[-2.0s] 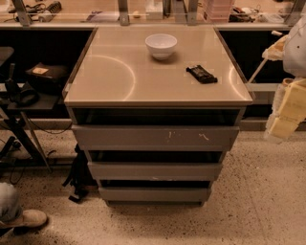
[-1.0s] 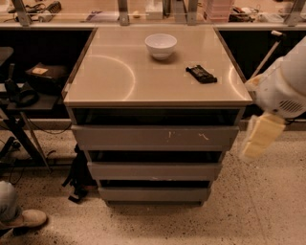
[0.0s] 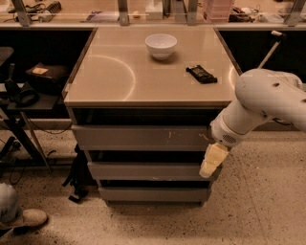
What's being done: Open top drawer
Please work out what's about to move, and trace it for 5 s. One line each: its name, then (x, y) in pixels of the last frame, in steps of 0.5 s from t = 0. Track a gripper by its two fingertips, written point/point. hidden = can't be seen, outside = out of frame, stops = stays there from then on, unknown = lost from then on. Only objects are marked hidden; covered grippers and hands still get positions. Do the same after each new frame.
gray top drawer: (155, 131) (155, 131) (155, 131) (155, 131) (155, 131) (155, 131) (155, 131) (155, 133) (155, 134) (155, 137) (155, 139)
robot gripper with yellow fingers: (207, 128)/(204, 176) (206, 122)/(200, 171) (202, 120)/(193, 168) (199, 121)/(187, 167) (196, 120)/(181, 163) (195, 120)/(180, 158) (193, 123)/(181, 148) (192, 126)/(183, 144) (192, 126)/(183, 143) (189, 131)/(185, 145) (189, 136)/(188, 143)

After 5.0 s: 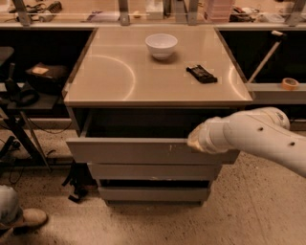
robot gripper with yellow fingers: (189, 136)/(188, 143) (187, 153)/(186, 161) (188, 160)/(186, 175) (190, 162)/(186, 187) (193, 165)/(187, 200) (202, 138)/(191, 203) (210, 115)/(197, 179) (204, 114)/(191, 178) (198, 115)/(186, 177) (193, 116)/(181, 176) (188, 116)/(177, 175)

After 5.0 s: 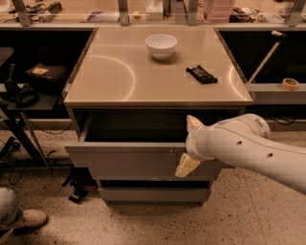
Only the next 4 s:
gray top drawer: (155, 142) (155, 142) (155, 142) (155, 142) (155, 142) (155, 149) (155, 156) stops
robot gripper with yellow fingers: (188, 116)/(177, 175) (187, 121)/(176, 178) (185, 127)/(176, 174) (182, 134)/(176, 166) (179, 140)/(176, 157) (182, 151)/(179, 166) (189, 175)/(187, 182) (191, 192)/(189, 199) (193, 209)/(190, 215)

